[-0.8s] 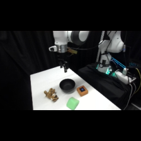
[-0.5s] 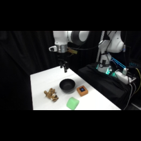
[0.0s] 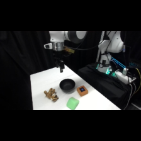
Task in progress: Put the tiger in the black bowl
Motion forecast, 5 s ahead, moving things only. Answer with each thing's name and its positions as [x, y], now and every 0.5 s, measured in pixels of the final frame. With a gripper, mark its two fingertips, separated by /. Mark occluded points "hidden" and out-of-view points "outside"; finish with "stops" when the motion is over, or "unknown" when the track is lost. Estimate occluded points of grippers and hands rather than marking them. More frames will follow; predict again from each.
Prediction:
plush toy tiger: [51, 95] [51, 95] [51, 95] [51, 95] [51, 95] [51, 95] [50, 95] [51, 90] [53, 83] [57, 82] [62, 82]
gripper: [57, 67]/[61, 72] [49, 74]/[52, 79] [44, 81]/[44, 88] [47, 86]/[47, 93] [50, 89]/[50, 97] [51, 94]/[51, 98] [50, 95]/[51, 96] [48, 90]/[48, 91] [52, 83]/[52, 84] [60, 78]/[60, 78] [65, 79]/[65, 79]

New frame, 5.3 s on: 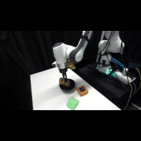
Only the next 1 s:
gripper: [65, 79]/[65, 81] [64, 77]/[66, 82] [64, 72]/[66, 78]

